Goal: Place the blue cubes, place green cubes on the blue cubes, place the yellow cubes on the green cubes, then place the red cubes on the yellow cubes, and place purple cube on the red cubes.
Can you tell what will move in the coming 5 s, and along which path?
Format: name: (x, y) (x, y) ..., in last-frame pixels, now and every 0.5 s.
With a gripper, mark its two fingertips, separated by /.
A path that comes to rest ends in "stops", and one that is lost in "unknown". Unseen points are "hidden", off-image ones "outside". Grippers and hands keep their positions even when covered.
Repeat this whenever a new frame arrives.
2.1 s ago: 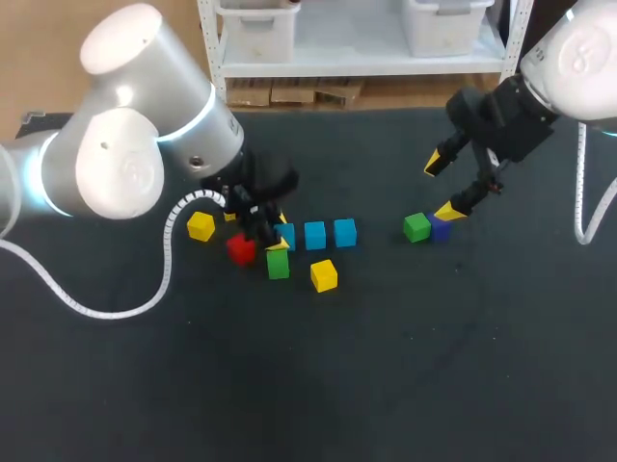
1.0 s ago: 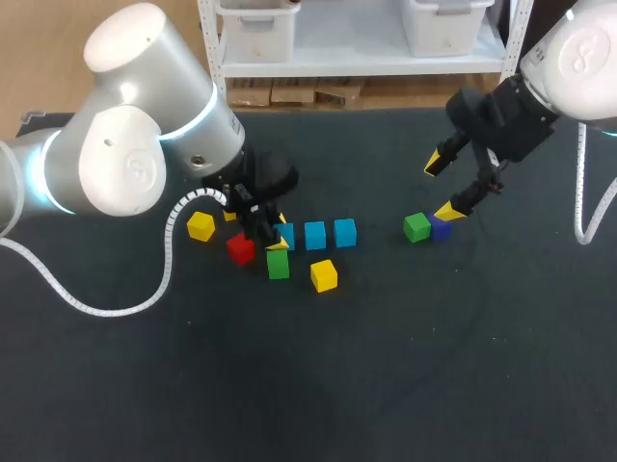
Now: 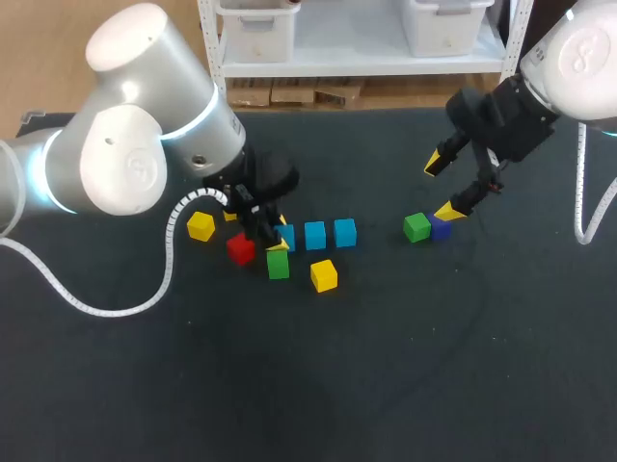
green cube: (278, 265) (278, 270) (279, 274) (279, 274) (279, 274) (279, 274) (279, 274) (279, 274) (276, 266) (274, 234) (291, 218)
robot's left gripper: (283, 233)/(283, 247) (284, 229)/(284, 252) (277, 215)/(280, 256) (261, 201)/(266, 244) (261, 226)/(270, 271) (264, 246)/(276, 292) (265, 258)/(275, 291) (269, 259)/(278, 288) (270, 261)/(274, 276) (266, 223)/(268, 239) (287, 207)/(288, 222)

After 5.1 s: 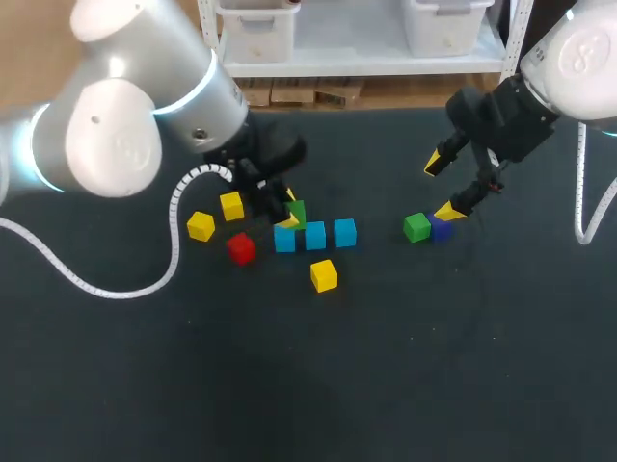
robot's left gripper: (291, 207)/(291, 221) (293, 211)/(294, 226) (292, 213)/(293, 228) (292, 214)/(293, 229) (292, 215)/(293, 229) (293, 214)/(294, 229) (293, 215)/(294, 229) (293, 214)/(294, 229) (292, 199)/(294, 241) (272, 190)/(276, 233) (230, 204)/(234, 250)

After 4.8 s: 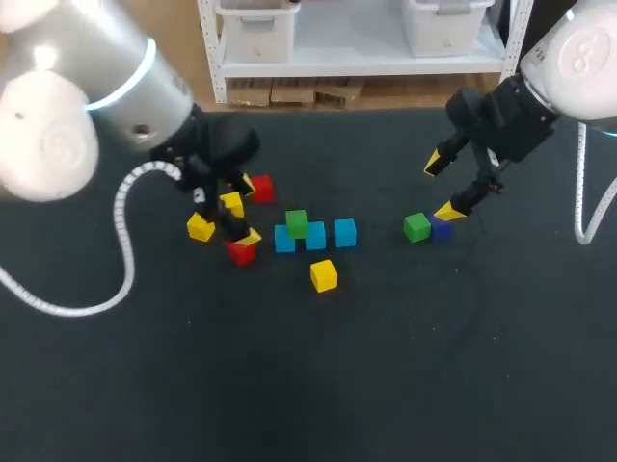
green cube: (416, 227) (416, 227) (416, 227) (416, 227) (416, 227) (416, 227) (411, 229) (405, 232) stops
robot's left gripper: (248, 194)/(252, 239) (206, 218)/(209, 265) stops
robot's right gripper: (440, 216)/(431, 174) (440, 216)/(431, 174) (443, 223)/(426, 177) (424, 239)/(404, 195) (425, 239)/(403, 199) (416, 241)/(396, 207) (406, 230)/(398, 217) (394, 239)/(385, 226) (410, 247)/(387, 211) (418, 247)/(398, 210) (413, 240)/(402, 219)

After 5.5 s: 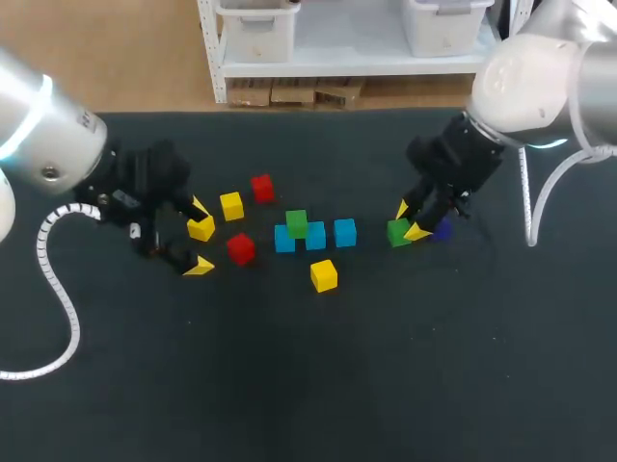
green cube: (400, 232) (382, 201) (355, 202) (337, 208) (333, 216) stops
robot's right gripper: (408, 237)/(402, 224) (394, 204)/(392, 191) (361, 206)/(360, 193) (342, 214)/(341, 201) (338, 222)/(338, 209) stops

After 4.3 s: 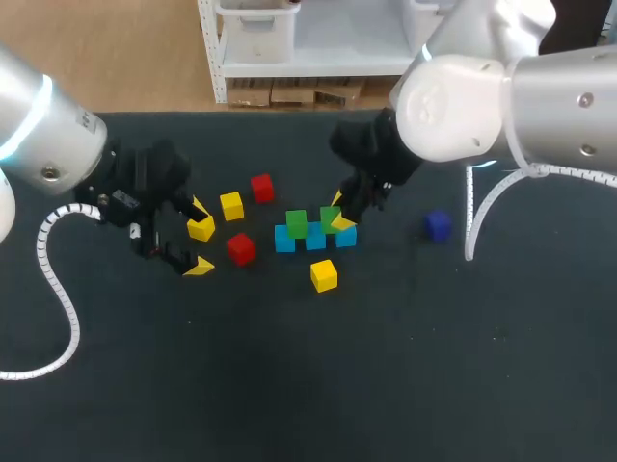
robot's left gripper: (203, 219)/(207, 267) (203, 219)/(207, 267) (203, 219)/(207, 267) (203, 219)/(207, 267) (203, 219)/(207, 267) (203, 219)/(207, 267) (203, 219)/(207, 267) (203, 219)/(207, 267) (203, 219)/(207, 267) (202, 216)/(205, 264) (204, 185)/(210, 230)
robot's right gripper: (337, 225)/(336, 212) (336, 225)/(336, 212) (337, 225)/(336, 212) (337, 228)/(336, 211) (334, 227)/(333, 211) (333, 226)/(332, 209) (345, 217)/(343, 180) (392, 195)/(394, 159) (423, 197)/(427, 162) (431, 197)/(433, 160) (430, 197)/(433, 161)

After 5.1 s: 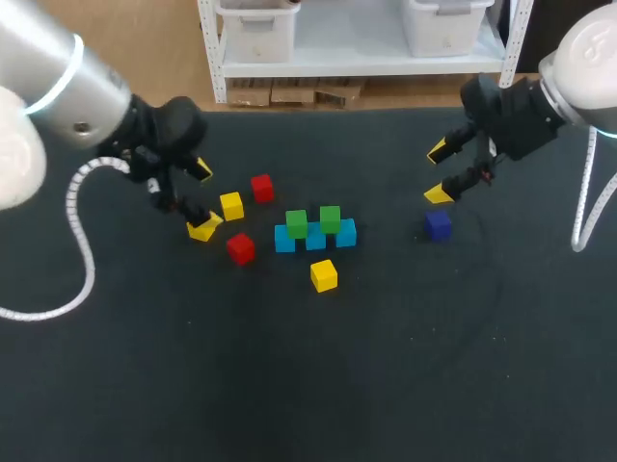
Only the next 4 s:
yellow cube: (231, 206) (231, 206) (231, 206) (231, 206) (231, 206) (232, 206) (236, 197) (250, 183) (285, 188)
robot's left gripper: (206, 177)/(215, 221) (227, 177)/(237, 220) (222, 181)/(233, 224) (225, 186)/(235, 227) (228, 180)/(236, 221) (229, 193)/(234, 214) (234, 189)/(237, 203) (247, 167)/(249, 182) (285, 173)/(285, 188)

